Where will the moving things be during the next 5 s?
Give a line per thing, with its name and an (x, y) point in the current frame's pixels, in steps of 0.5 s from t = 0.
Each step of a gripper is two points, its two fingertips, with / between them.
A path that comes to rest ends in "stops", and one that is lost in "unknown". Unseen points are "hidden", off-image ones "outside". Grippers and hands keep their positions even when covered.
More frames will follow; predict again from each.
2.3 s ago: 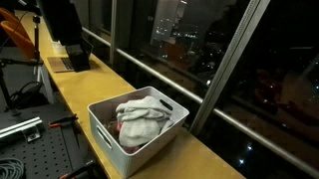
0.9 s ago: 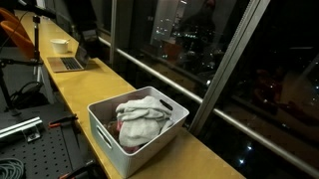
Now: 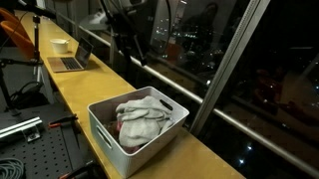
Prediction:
light grey cloth: (143, 120) (144, 123) (145, 127) (146, 128) (144, 113) (131, 77) (119, 65) (110, 67) (102, 68) (100, 82) (100, 92)
pink cloth: (136, 132) (135, 131) (135, 129) (135, 128) (138, 129) (141, 128) stops
gripper: (145, 65)/(130, 62) (145, 105)/(132, 98) (153, 121)/(140, 115) (154, 125)/(147, 122) (146, 106)/(143, 105) (136, 61)/(133, 61) (120, 32)/(116, 33) (117, 51)/(114, 51) (107, 57)/(104, 57) (108, 56)/(99, 54) (135, 62)/(119, 63)

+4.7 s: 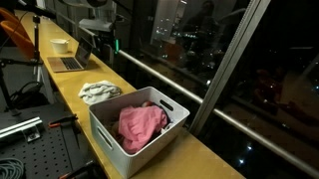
pink cloth: (141, 127) (141, 127) (141, 127) (141, 127) (140, 128) (139, 124) (132, 100) (123, 60) (94, 17) (87, 21) (92, 35)
dark navy garment: (151, 127) (151, 127) (151, 127) (151, 128) (151, 130) (151, 127) (145, 115) (133, 87) (102, 56) (86, 50) (90, 60)
gripper: (115, 57)/(103, 55) (151, 72)/(134, 74) (164, 100)/(147, 99) (160, 121)/(144, 117) (156, 130)/(145, 125) (153, 119)/(150, 118) (143, 91)/(143, 91) (135, 53)/(135, 53) (106, 14)/(106, 14) (91, 11)/(91, 11) (99, 29)/(99, 29)

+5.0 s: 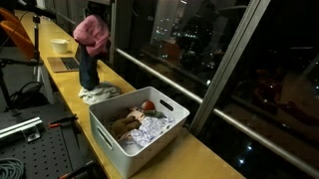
pink cloth: (92, 35) (95, 50) (95, 87) stops
dark navy garment: (90, 60) (92, 71) (94, 92) stops
gripper: (99, 29)/(99, 29) (102, 42)/(99, 41) (109, 45)/(97, 42) (129, 55)/(113, 55) (140, 79)/(123, 79) (150, 105)/(132, 101) (156, 120)/(139, 116) (153, 131)/(136, 126) (153, 136)/(138, 131) (149, 135)/(143, 133) (147, 127)/(147, 127)

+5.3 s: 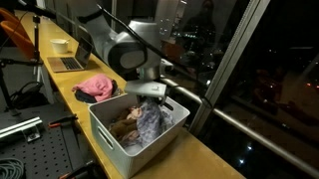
blue-white patterned shirt: (153, 123) (153, 97) (136, 61) (110, 41) (101, 40) (102, 49) (101, 59) (100, 79) (98, 83) stops
gripper: (153, 110)/(153, 110) (159, 66)/(159, 66) (149, 8)/(149, 8) outside outside (109, 22)/(109, 22) (104, 42)/(104, 42) (103, 45)/(98, 45) (124, 57)/(109, 55) (145, 81)/(126, 81) (154, 99)/(136, 98)

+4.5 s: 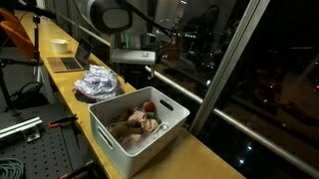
peach printed t-shirt: (137, 124) (137, 124) (137, 124) (137, 124) (137, 124) (137, 124) (137, 124) (136, 124) (136, 123) (134, 115) (130, 101)
small grey sock: (160, 130) (160, 130) (160, 130) (160, 130) (160, 130) (160, 130) (159, 131) (159, 130) (157, 119) (149, 91) (136, 56)
gripper: (146, 83)/(127, 82) (154, 100)/(137, 99) (162, 112)/(146, 112) (165, 117)/(149, 118) (163, 125)/(148, 125) (163, 126)/(148, 127) (165, 133)/(151, 134) (161, 130)/(156, 130) (158, 119)/(156, 119) (152, 90)/(150, 90) (139, 53)/(137, 54)

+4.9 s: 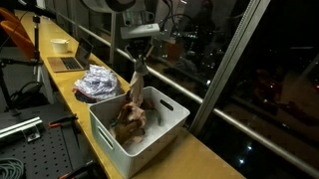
peach printed t-shirt: (133, 107) (124, 85) (120, 75) (116, 66) (115, 60) (110, 56) (113, 59) (117, 64) (120, 70) (121, 78) (119, 81)
small grey sock: (141, 67) (122, 25) (115, 14) (108, 4) (104, 1) hidden hidden hidden (121, 35) (113, 49) (104, 62)
brown plush toy: (128, 131) (124, 128) (123, 126) (123, 123) (122, 122) (120, 121) stops
gripper: (143, 64)/(141, 64) (124, 22)/(122, 22) outside outside outside outside outside (124, 16)/(123, 15) (124, 34)/(122, 34) (115, 48)/(114, 48) (102, 61)/(101, 61)

